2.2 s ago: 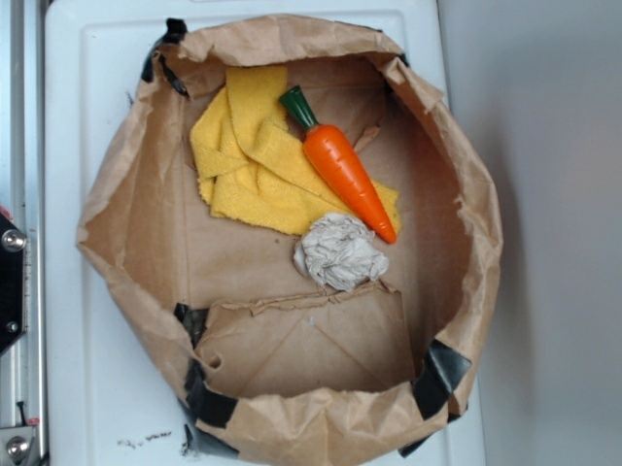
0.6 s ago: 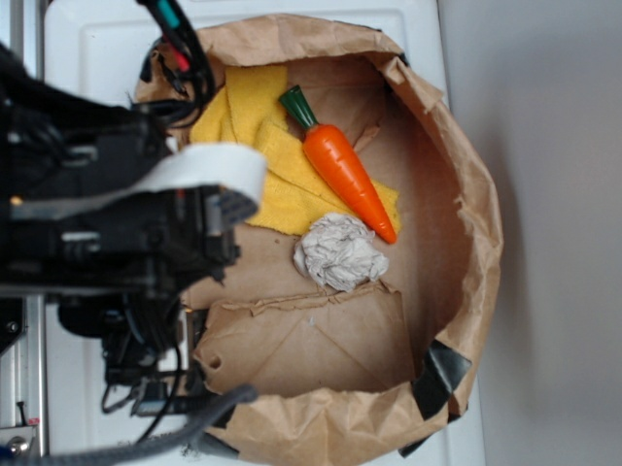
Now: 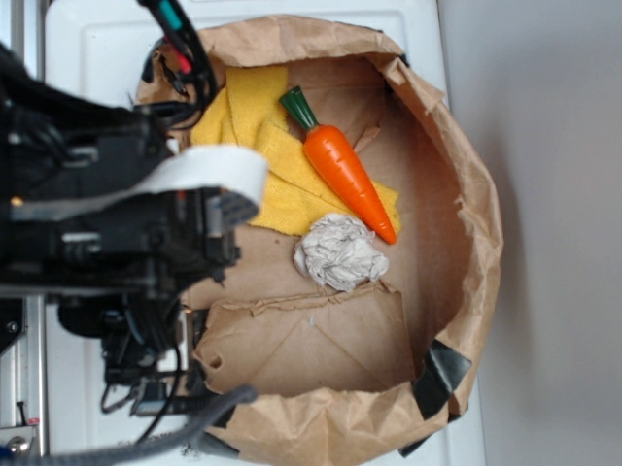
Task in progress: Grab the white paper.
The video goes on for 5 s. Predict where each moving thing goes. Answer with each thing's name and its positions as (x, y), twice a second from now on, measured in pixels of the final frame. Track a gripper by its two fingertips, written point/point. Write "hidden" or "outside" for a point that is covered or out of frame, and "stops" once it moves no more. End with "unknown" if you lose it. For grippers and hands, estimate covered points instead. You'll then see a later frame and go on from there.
black robot gripper: (181, 325)/(181, 185) (265, 285)/(253, 164) (282, 283)/(266, 172) (277, 281)/(262, 177) (287, 277)/(276, 180) (325, 283)/(318, 192) (342, 288)/(337, 198) (341, 284)/(334, 187) (366, 259)/(360, 153) (353, 250)/(349, 147) (355, 270)/(352, 170)

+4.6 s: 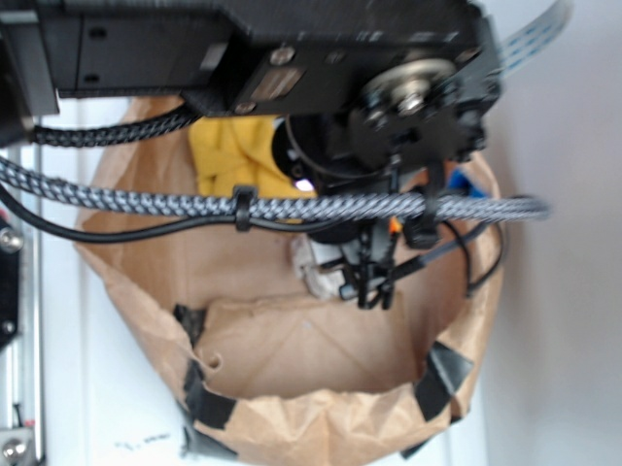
black robot gripper: (350, 249)/(347, 146) (356, 275)/(354, 176) (360, 294)/(360, 202) (356, 308)/(350, 228) (350, 309)/(340, 231) (334, 318)/(327, 233) (324, 294)/(322, 197) (316, 279)/(316, 180) (311, 296)/(311, 197) (311, 323)/(318, 221) (311, 325)/(343, 227)

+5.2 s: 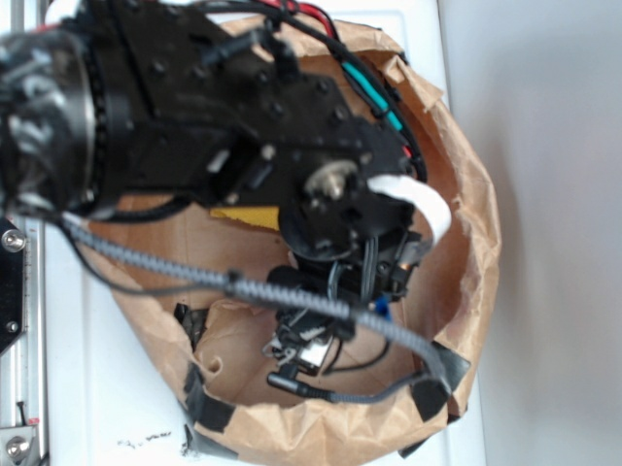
crumpled white paper ball: hidden (341, 255) (341, 255) (315, 259) (314, 260) (349, 255) (356, 254) stops
black robot gripper: (311, 325)/(355, 228) (313, 301)/(352, 209) (310, 293)/(345, 212) (255, 295)/(294, 216) (253, 291)/(290, 218) (269, 281)/(300, 190) (314, 275)/(328, 178) (340, 263)/(337, 175) (343, 262)/(324, 182) (320, 270)/(282, 199) (347, 260)/(307, 204)

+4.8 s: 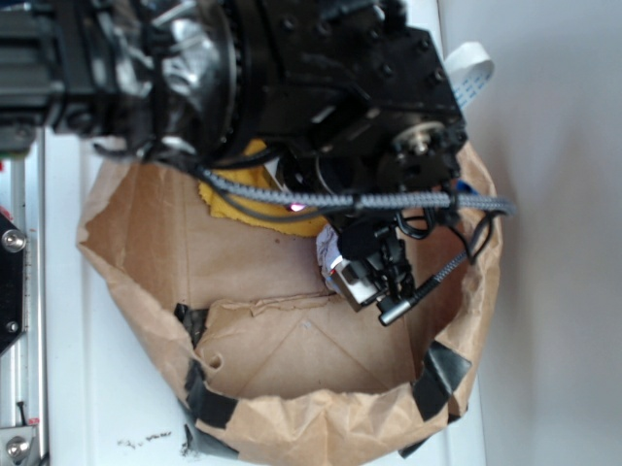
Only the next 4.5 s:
crumpled white paper ball: (356, 254) (356, 254) (356, 254) (356, 254) (356, 254) (356, 255) (355, 256) (355, 258) (337, 269) (309, 291)
black robot gripper: (337, 262)/(298, 205) (362, 258)/(320, 202) (367, 256)/(324, 202) (351, 259)/(308, 206) (363, 279)/(318, 227) (387, 273)/(338, 227) (391, 267)/(350, 229) (396, 261)/(362, 231) (373, 266)/(346, 237) (348, 286)/(318, 250)

